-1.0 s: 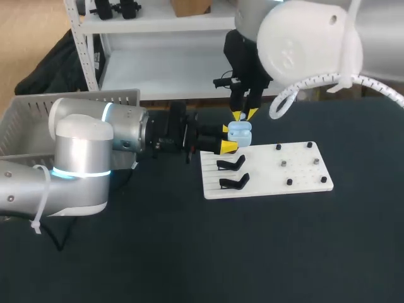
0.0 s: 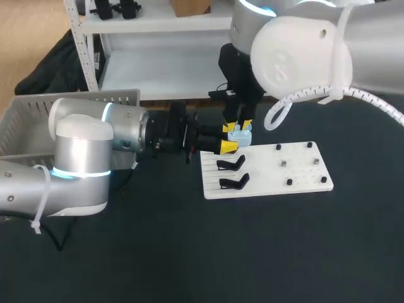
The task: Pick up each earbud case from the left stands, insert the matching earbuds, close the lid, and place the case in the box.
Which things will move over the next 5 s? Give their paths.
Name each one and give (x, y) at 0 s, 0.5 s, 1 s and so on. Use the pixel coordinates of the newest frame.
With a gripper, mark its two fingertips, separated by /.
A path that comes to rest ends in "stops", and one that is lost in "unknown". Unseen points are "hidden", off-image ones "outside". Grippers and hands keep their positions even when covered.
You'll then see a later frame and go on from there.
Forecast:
light blue earbud case: (240, 134) (240, 134) (240, 134) (240, 134) (240, 134) (240, 134) (241, 134) (241, 134) (230, 129) (213, 120) (175, 107)
robot's left gripper: (238, 136)/(237, 144) (238, 136)/(237, 144) (238, 136)/(237, 144) (238, 136)/(237, 144) (238, 136)/(237, 144) (238, 136)/(237, 144) (238, 136)/(237, 144) (238, 136)/(237, 144) (238, 136)/(237, 144) (231, 130)/(231, 137) (171, 103)/(172, 111)
robot's right gripper: (234, 129)/(240, 128) (233, 130)/(240, 129) (232, 130)/(239, 129) (232, 130)/(239, 129) (232, 132)/(239, 131) (222, 125)/(247, 121) (237, 109)/(276, 107) (243, 117)/(282, 117) (243, 125)/(282, 125) (252, 109)/(291, 110) (258, 112)/(298, 113)

